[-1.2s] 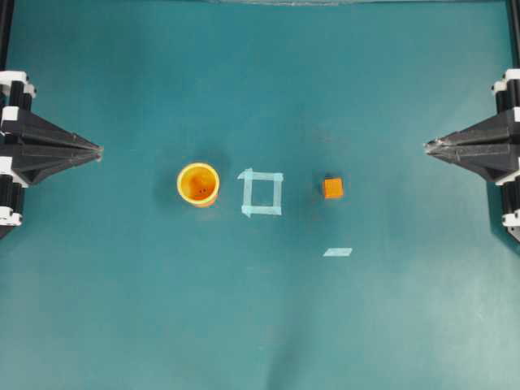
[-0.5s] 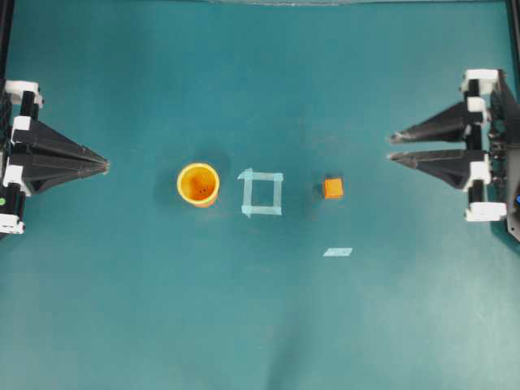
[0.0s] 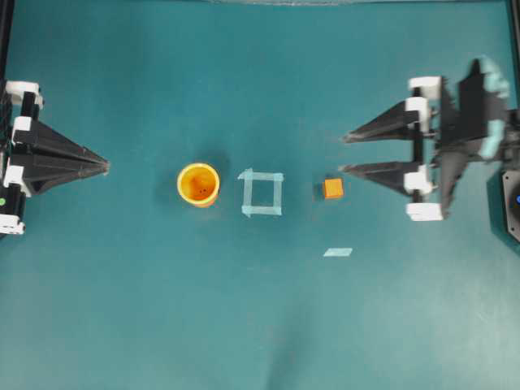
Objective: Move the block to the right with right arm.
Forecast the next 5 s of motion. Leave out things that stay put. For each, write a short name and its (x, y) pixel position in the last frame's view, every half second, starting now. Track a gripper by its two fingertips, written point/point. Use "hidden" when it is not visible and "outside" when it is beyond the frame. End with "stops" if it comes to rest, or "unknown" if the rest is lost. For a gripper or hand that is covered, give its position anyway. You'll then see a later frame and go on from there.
orange block: (333, 188) (333, 188) (333, 188) (333, 186) (336, 178) (353, 165) (396, 162) (467, 166) (509, 170) hidden hidden
robot's right gripper: (346, 184)/(346, 128) (316, 201)/(316, 150) (328, 212)/(328, 164) (328, 206)/(330, 161) (330, 196)/(332, 161) (339, 183)/(341, 143) (388, 185)/(389, 142) (474, 187)/(475, 144) outside outside outside

